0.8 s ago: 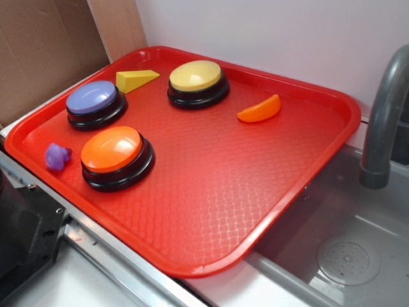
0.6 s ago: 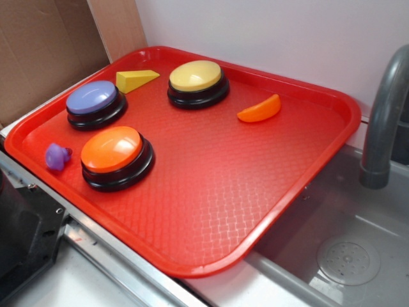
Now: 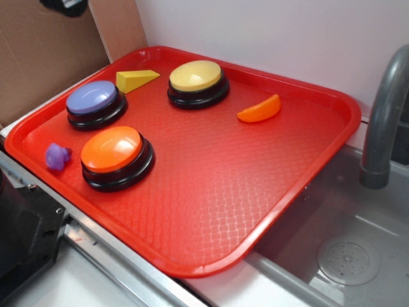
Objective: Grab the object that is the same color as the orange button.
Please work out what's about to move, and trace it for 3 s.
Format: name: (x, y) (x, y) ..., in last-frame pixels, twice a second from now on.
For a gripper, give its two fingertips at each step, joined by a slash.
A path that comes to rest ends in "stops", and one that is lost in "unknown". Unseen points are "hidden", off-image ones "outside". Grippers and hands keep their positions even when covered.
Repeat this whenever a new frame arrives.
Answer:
orange toy fruit slice: (260, 110) (260, 110) (260, 110) (260, 110) (267, 113) (244, 93) (193, 40)
robot's right gripper: outside/(82, 9) (161, 29)/(195, 52) (223, 76)/(248, 102) (254, 103)/(274, 128) (264, 110)/(275, 125) (243, 97)/(257, 110) (187, 43)/(207, 49)

